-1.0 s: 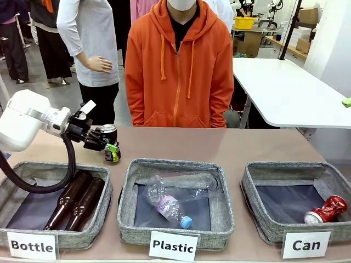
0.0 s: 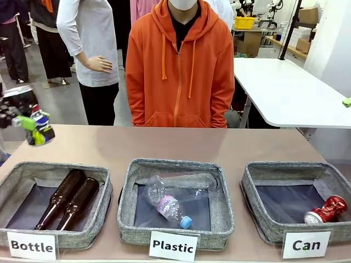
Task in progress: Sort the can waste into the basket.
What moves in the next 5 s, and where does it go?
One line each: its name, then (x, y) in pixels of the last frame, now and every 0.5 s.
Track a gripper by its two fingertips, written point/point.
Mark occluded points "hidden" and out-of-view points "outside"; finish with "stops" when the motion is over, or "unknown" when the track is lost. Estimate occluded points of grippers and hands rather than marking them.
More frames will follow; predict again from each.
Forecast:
crushed black and green can: (31, 116) (30, 123) (68, 128) (162, 128) (257, 128) (282, 146) (295, 167) (289, 190) (288, 201) stops
robot's left gripper: (36, 125)/(48, 119) (31, 134)/(44, 126) (65, 136)/(75, 129) (190, 132)/(186, 124) (264, 141)/(258, 133) (300, 164)/(292, 155) (299, 171)/(291, 155) (302, 169)/(293, 152) (300, 160)/(289, 144) (255, 112)/(243, 107) (139, 75)/(134, 82)
robot's right gripper: outside/(342, 107) outside/(342, 107) outside outside outside outside outside outside outside outside (327, 113)/(313, 77)

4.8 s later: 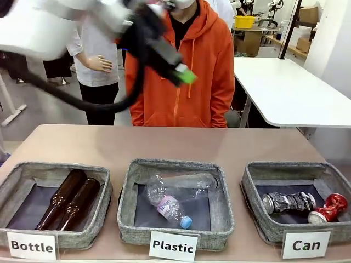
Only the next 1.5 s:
robot's left gripper: (188, 80)/(179, 83) (96, 91)/(96, 102) (48, 111)/(53, 126) (45, 122)/(49, 136)
robot's right gripper: outside (279, 120)/(269, 84) (261, 131)/(255, 99) (261, 132)/(255, 100)

